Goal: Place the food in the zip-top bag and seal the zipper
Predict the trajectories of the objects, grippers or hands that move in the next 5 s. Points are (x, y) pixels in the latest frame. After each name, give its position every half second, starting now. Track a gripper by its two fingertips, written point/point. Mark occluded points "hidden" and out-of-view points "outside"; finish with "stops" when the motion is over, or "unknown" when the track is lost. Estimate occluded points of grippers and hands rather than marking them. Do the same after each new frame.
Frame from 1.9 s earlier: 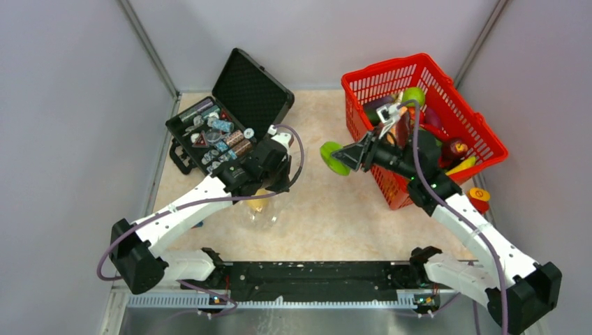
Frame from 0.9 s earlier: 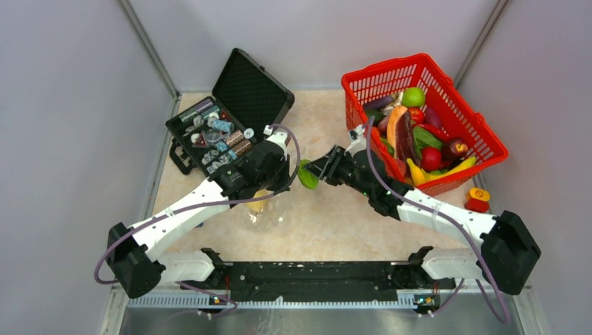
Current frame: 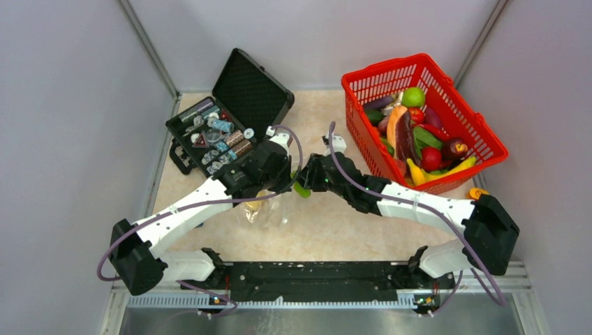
clear zip-top bag: (263, 198) (265, 195) (272, 190) stops
green star fruit: (301, 184) (294, 192) (281, 194) (273, 196) stops
red chili pepper: (435, 131) (435, 131) hidden hidden hidden hidden hidden hidden hidden (422, 101) (359, 131)
robot's left gripper: (292, 183)/(292, 183) (289, 181)/(289, 181) (281, 175)/(281, 175) stops
robot's right gripper: (297, 176)/(305, 176) (294, 171)/(310, 170) (319, 157)/(337, 155) (403, 106)/(420, 109) (424, 121)/(440, 127) (425, 119)/(437, 132) (426, 120)/(434, 134) (424, 124)/(427, 130) (428, 113)/(428, 115) (414, 102)/(415, 103) (357, 145)/(358, 144)

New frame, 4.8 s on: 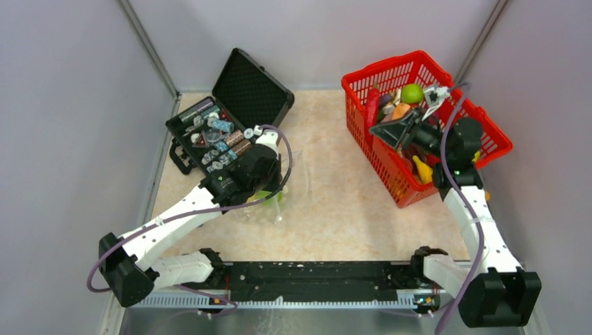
green star fruit: (270, 196) (270, 196) (270, 197) (271, 200) (274, 205) (281, 205) (281, 198) stops
yellow pear-like fruit: (255, 195) (255, 195) (255, 195) (254, 197) (254, 202) (259, 208) stops
red chili pepper: (372, 113) (331, 171) (310, 199) (300, 197) (294, 189) (285, 190) (281, 188) (282, 190) stops
robot's left gripper: (281, 178)/(281, 178) (281, 178)/(281, 178) (281, 179)/(281, 179) (286, 187)/(286, 187) (290, 191)/(290, 191) (281, 178)/(281, 178) (271, 175)/(271, 175) stops
robot's right gripper: (370, 127)/(371, 126) (334, 179)/(334, 178) (311, 212)/(312, 211) (298, 197)/(299, 197) (291, 184)/(292, 184) (283, 180)/(291, 179) (315, 153)/(327, 144) (414, 114)/(431, 120) (425, 121)/(440, 127) (423, 110)/(442, 116) (424, 111)/(441, 115)

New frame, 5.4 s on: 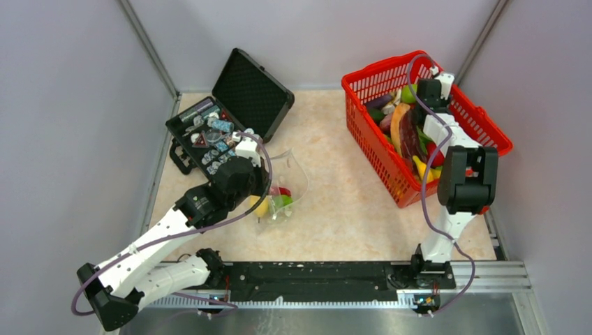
purple sweet potato: hidden hidden (425, 96) (363, 120) (310, 162) (294, 170) (288, 179) (279, 184) stops
robot's right gripper: (429, 115)/(439, 118) (436, 100)/(448, 104) (422, 96)/(433, 100) (365, 119)/(371, 117) (312, 163)/(316, 158) (289, 176)/(294, 171) (287, 180)/(295, 172) (282, 183)/(291, 171) (312, 147)/(329, 136) (418, 110)/(445, 117) (443, 126)/(469, 141)

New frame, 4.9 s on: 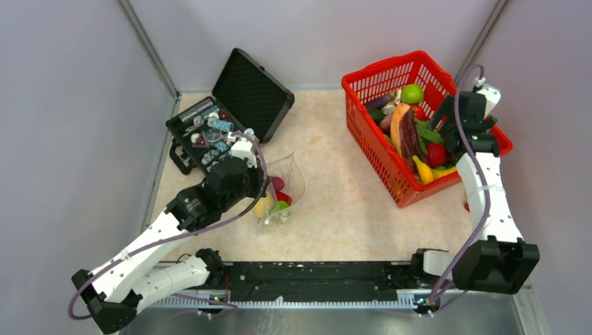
dark red apple: hidden hidden hidden hidden hidden (414, 120) (385, 137) (347, 160) (316, 175) (302, 178) (301, 180)
robot's left gripper: (270, 178)/(270, 178) (270, 179)/(270, 179) (275, 178)/(275, 178) (280, 178)/(280, 178) (281, 178)/(281, 178) (279, 180)/(279, 180) (280, 180)/(280, 180) (280, 180)/(280, 180) (284, 182)/(284, 182) stops
robot's right gripper: (438, 123)/(464, 137) (451, 130)/(471, 148) (449, 135)/(468, 150) (449, 131)/(467, 143) (434, 109)/(455, 120) (403, 111)/(419, 117) (371, 134)/(380, 129) (332, 166)/(339, 153) (298, 190)/(307, 168) (291, 186)/(303, 164) (289, 186)/(303, 162)

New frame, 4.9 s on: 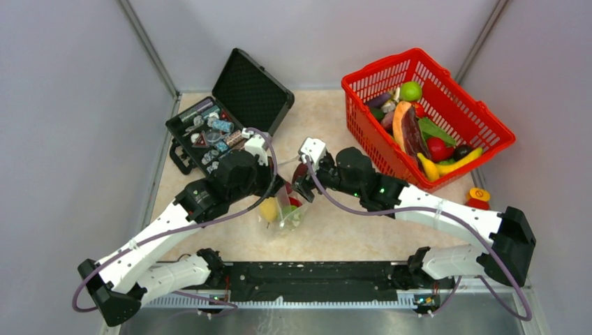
dark red apple: (302, 177) (295, 189) (289, 199) stops
yellow banana: (429, 167) (429, 167) (429, 167) hidden (429, 167) (428, 168) (425, 169) (423, 170) (428, 158) (429, 144) (416, 133)
robot's right gripper: (291, 184)/(303, 162) (287, 185)/(302, 159) (311, 160)/(336, 139) (389, 115)/(421, 116) (418, 147)/(438, 150) (414, 156)/(441, 158) (407, 163)/(431, 164) (414, 172)/(425, 172) (428, 165)/(432, 166) (447, 143)/(452, 144) (423, 133)/(428, 134)

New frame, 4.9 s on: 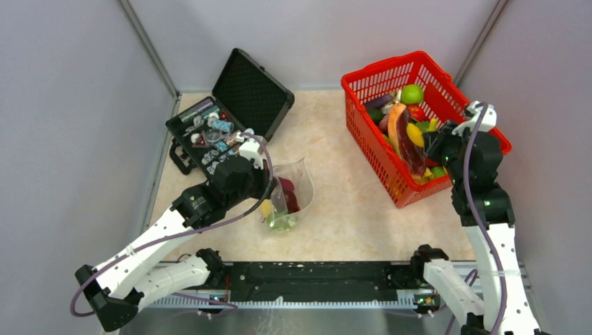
yellow banana: (420, 134) (387, 128) (343, 152) (315, 179) (301, 184) (293, 178) (292, 182) (294, 188) stops
robot's right gripper: (428, 134)/(433, 135) (403, 129)/(407, 128) (362, 146)/(364, 145) (332, 173)/(333, 171) (307, 182)/(310, 179) (299, 180)/(302, 175) (291, 188)/(300, 171) (304, 175)/(320, 154) (368, 126)/(390, 123) (419, 133)/(439, 138) (432, 143)/(453, 149)

